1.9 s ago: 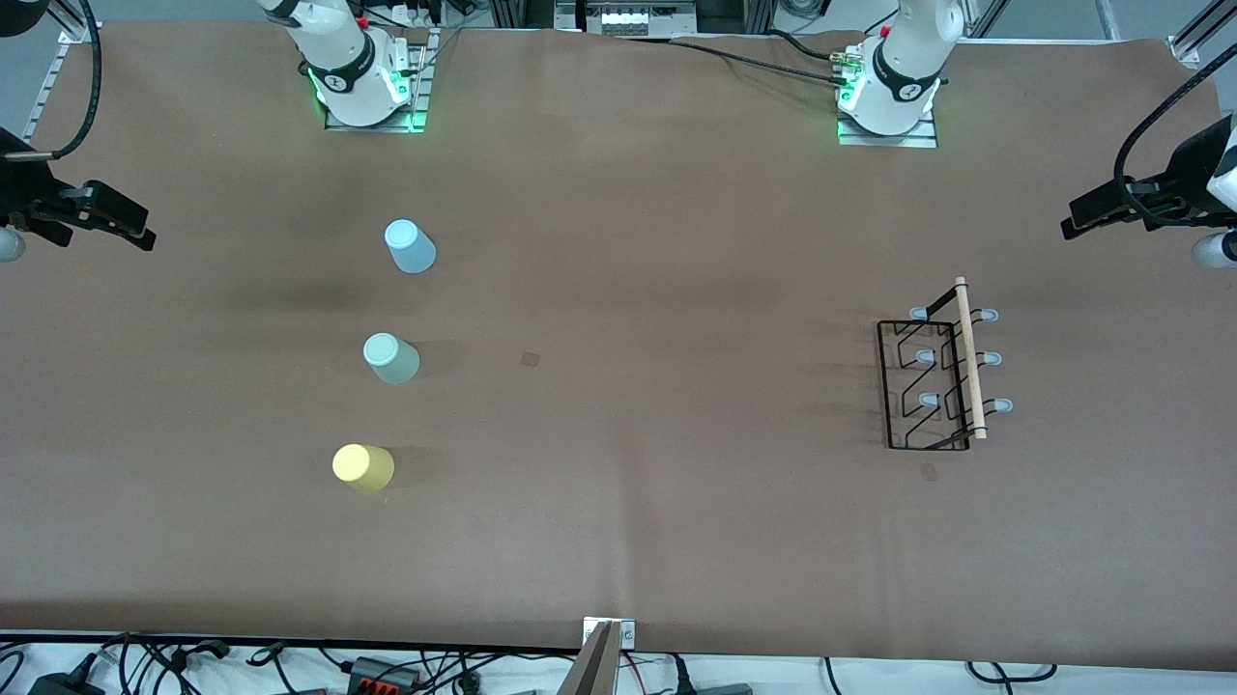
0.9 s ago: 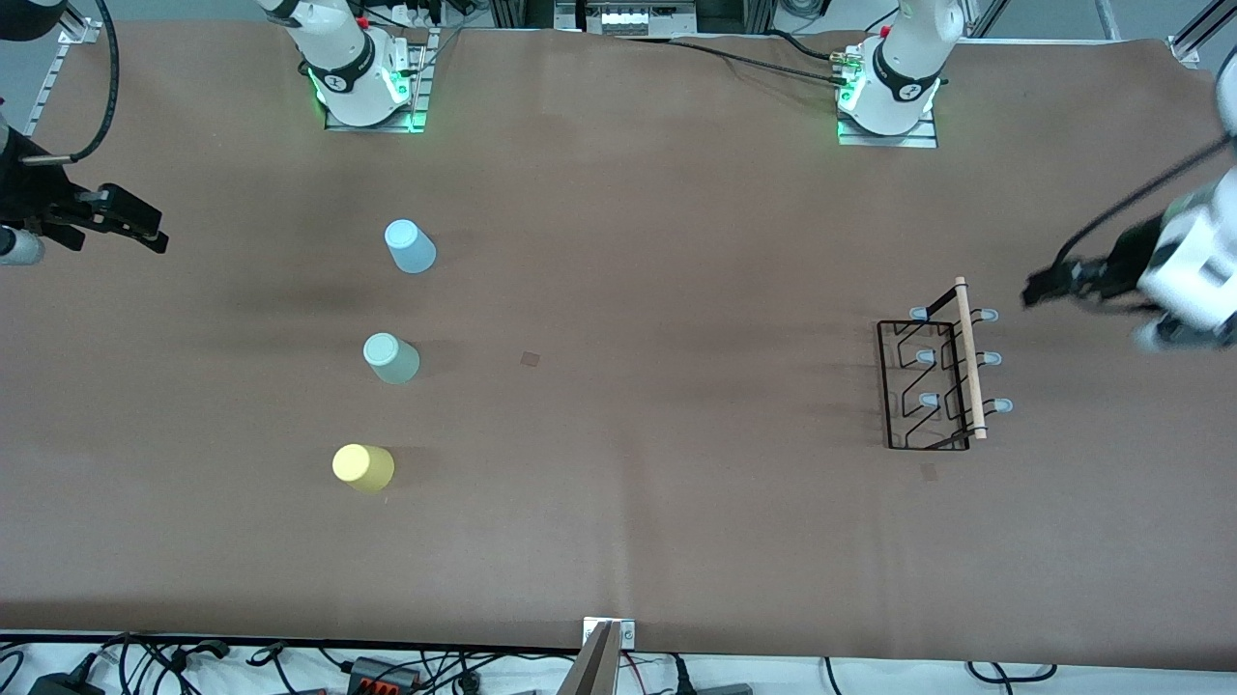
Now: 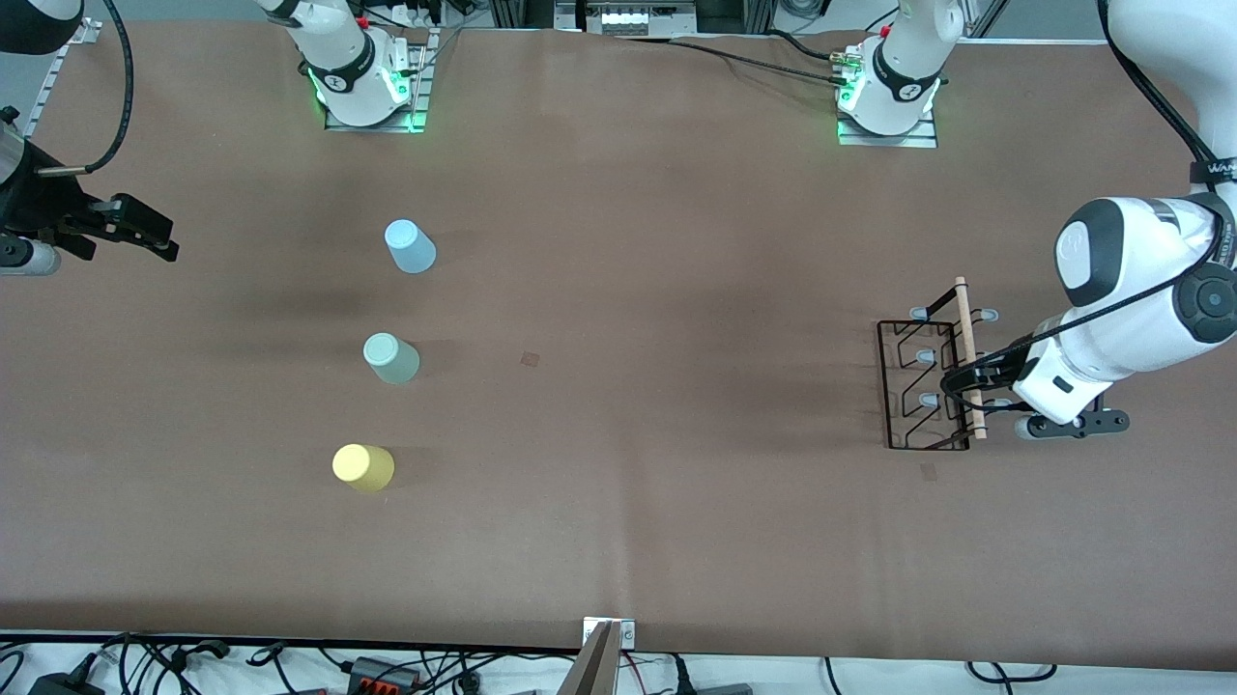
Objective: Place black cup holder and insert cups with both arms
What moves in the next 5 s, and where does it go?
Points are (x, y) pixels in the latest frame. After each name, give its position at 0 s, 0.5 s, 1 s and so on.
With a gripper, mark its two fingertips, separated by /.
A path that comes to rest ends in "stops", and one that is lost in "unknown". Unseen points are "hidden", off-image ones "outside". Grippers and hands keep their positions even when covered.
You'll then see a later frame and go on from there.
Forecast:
black wire cup holder with wooden handle: (939, 371) (939, 371) (934, 368) (886, 346) (838, 325) (787, 308) (711, 334) (634, 361) (609, 349) stops
pale green cup: (390, 357) (390, 357) (390, 357) (390, 357) (390, 357) (390, 357) (390, 357) (390, 357) (390, 357) (392, 356) (446, 331)
robot's left gripper: (949, 389)/(1005, 384) (941, 363)/(984, 360) (952, 355)/(969, 353) (955, 355)/(965, 354) (921, 335)/(931, 335) (785, 272)/(796, 272) (688, 297)/(699, 297) (628, 333)/(638, 333) (596, 321)/(606, 321) (665, 334)/(712, 332) (952, 267)/(1034, 267)
robot's right gripper: (94, 254)/(171, 255) (94, 254)/(170, 255) (93, 254)/(170, 256) (94, 254)/(171, 256) (101, 258)/(176, 260) (222, 314)/(284, 311) (307, 353)/(365, 353) (343, 351)/(396, 354) (357, 345)/(409, 348) (360, 344)/(406, 347) (369, 350)/(407, 349)

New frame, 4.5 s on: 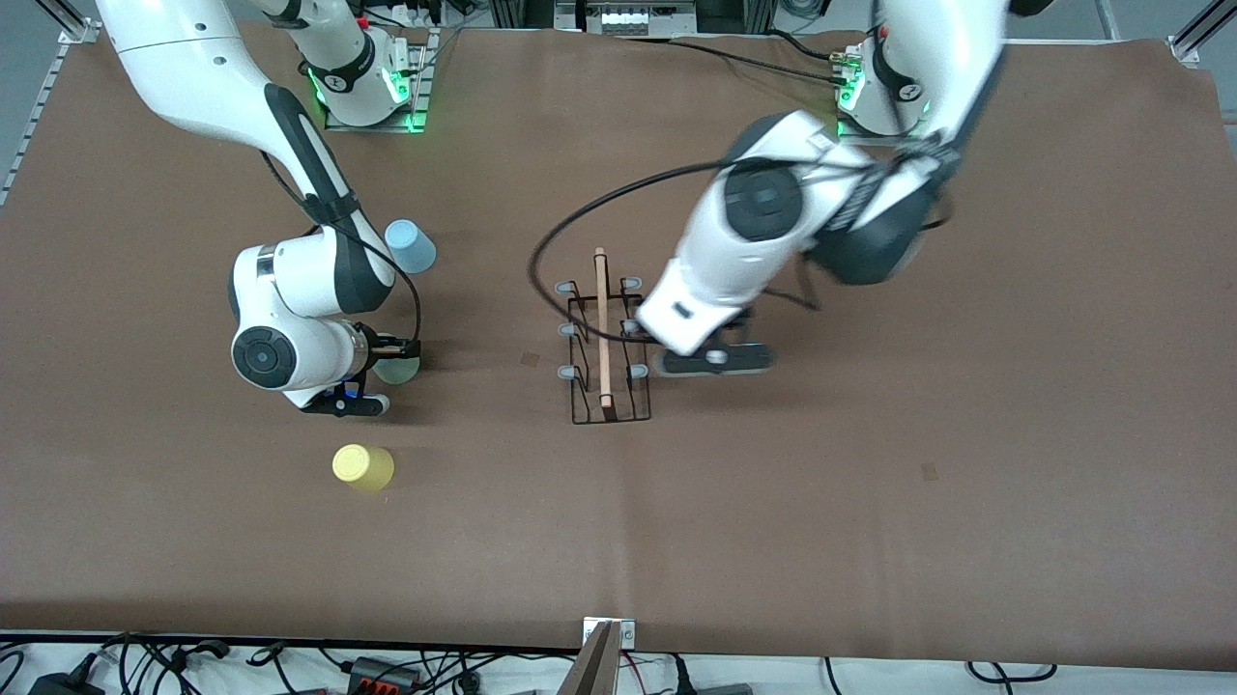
pale green cup: (390, 357) (444, 332) (498, 307) (541, 288) (558, 287) (563, 290) (565, 292) stops
robot's left gripper: (657, 333)/(702, 331) (944, 270)/(1025, 269) (1038, 253)/(1121, 258) (1011, 248)/(1088, 254) (1032, 249)/(1107, 252) stops
robot's right gripper: (360, 344)/(406, 347) (368, 350)/(406, 350) (456, 299)/(496, 296) (512, 262)/(552, 258) (526, 260)/(565, 257) (542, 273)/(580, 270) (529, 281)/(576, 283) (485, 311)/(544, 327) (321, 434)/(377, 455) (309, 470)/(364, 477) (325, 463)/(378, 470)

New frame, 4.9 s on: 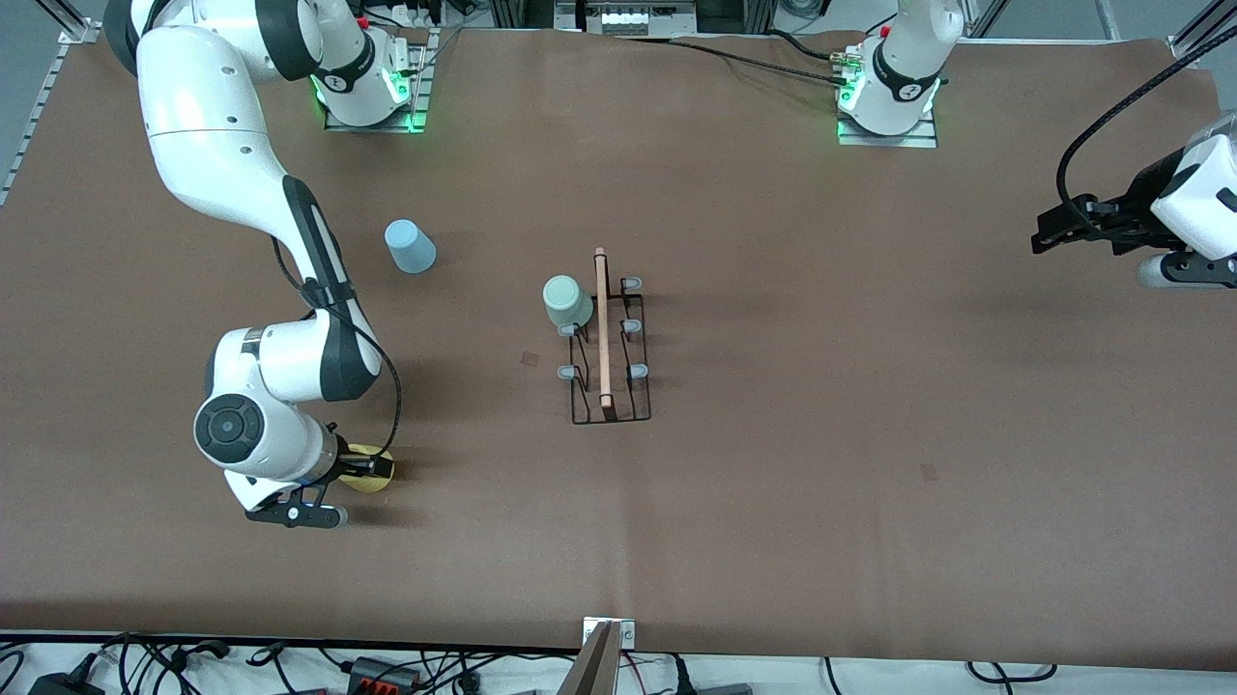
yellow cup: (363, 467) (415, 451) (466, 434) (516, 418) (545, 399) (559, 387) (565, 381) stops
robot's right gripper: (323, 465)/(377, 471) (335, 458)/(373, 463) (385, 452)/(426, 451) (492, 407)/(534, 406) (517, 387)/(559, 388) (531, 375)/(574, 377) (541, 369)/(583, 370) (544, 369)/(584, 370) (527, 373)/(586, 376) (389, 394)/(452, 405) (249, 386)/(317, 397)

